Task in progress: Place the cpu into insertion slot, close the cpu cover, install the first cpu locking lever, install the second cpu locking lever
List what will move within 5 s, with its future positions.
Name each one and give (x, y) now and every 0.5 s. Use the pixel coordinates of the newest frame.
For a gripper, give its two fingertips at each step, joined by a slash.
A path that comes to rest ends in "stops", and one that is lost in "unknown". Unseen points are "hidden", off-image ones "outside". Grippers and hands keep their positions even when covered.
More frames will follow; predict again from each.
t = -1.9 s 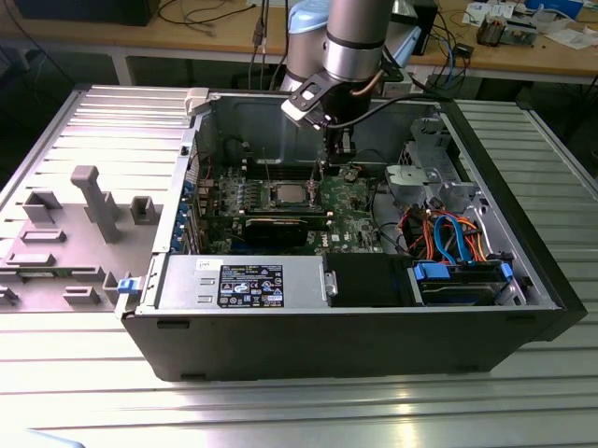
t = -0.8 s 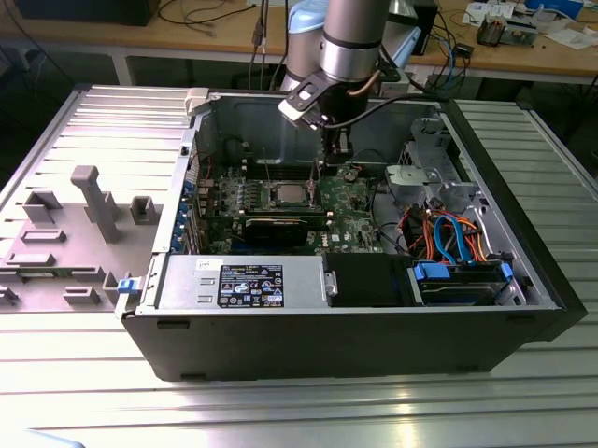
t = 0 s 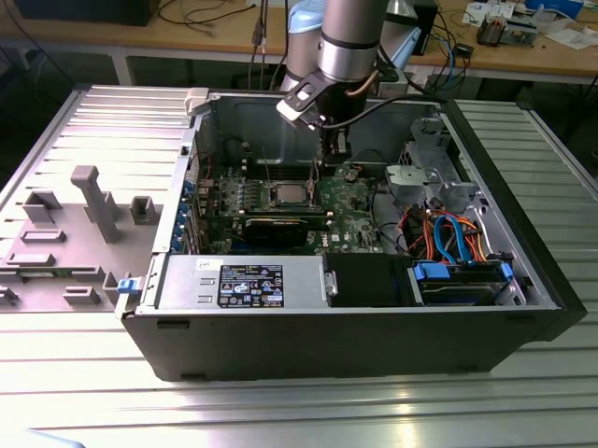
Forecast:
metal CPU socket cover: (311, 185) (295, 191) stops
gripper: (327, 174)/(327, 174) (325, 174)/(325, 174) (319, 174)/(319, 174) (318, 174)/(318, 174) (317, 174)/(317, 174) (311, 174)/(311, 174) (308, 175)/(308, 174) (306, 175)/(305, 174) (303, 175)/(303, 175) (300, 176)/(300, 176) (296, 178)/(296, 178)

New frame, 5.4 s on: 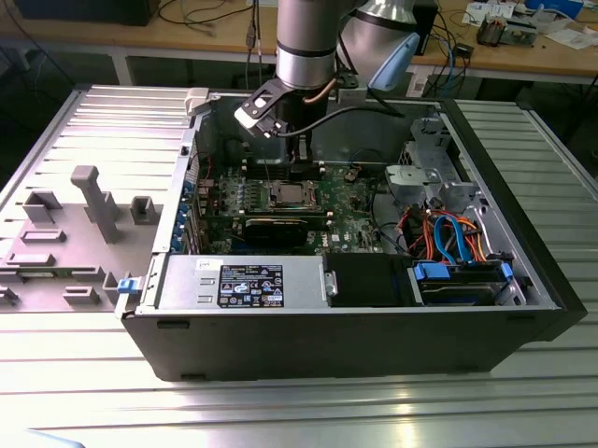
gripper: (294, 180)/(294, 180) (294, 180)/(294, 180) (294, 180)/(294, 180) (293, 180)/(293, 180) (286, 182)/(286, 182) (284, 186)/(284, 185) (283, 186)/(283, 186) (282, 188)/(282, 187) (279, 191)/(279, 191) stops

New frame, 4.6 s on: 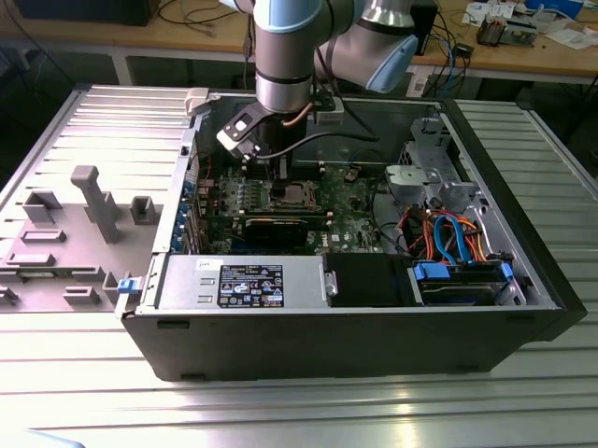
gripper: (278, 195)/(278, 195) (279, 195)/(279, 195) (279, 189)/(279, 189) (282, 189)/(282, 189) (290, 189)/(290, 189) (295, 189)/(295, 189) stops

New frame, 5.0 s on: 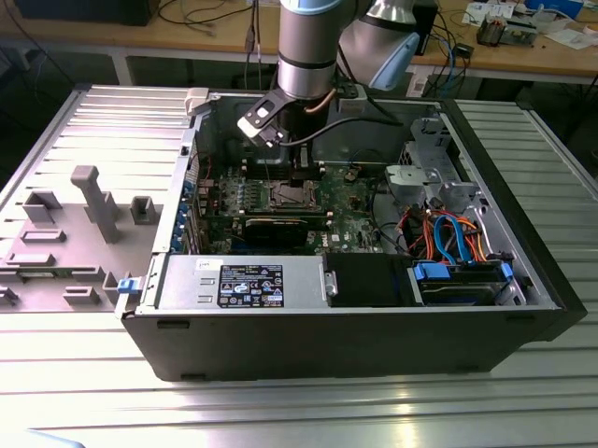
gripper: (296, 185)/(296, 185) (296, 182)/(296, 182) (296, 180)/(296, 179) (297, 176)/(297, 176) (297, 173)/(297, 172) stops

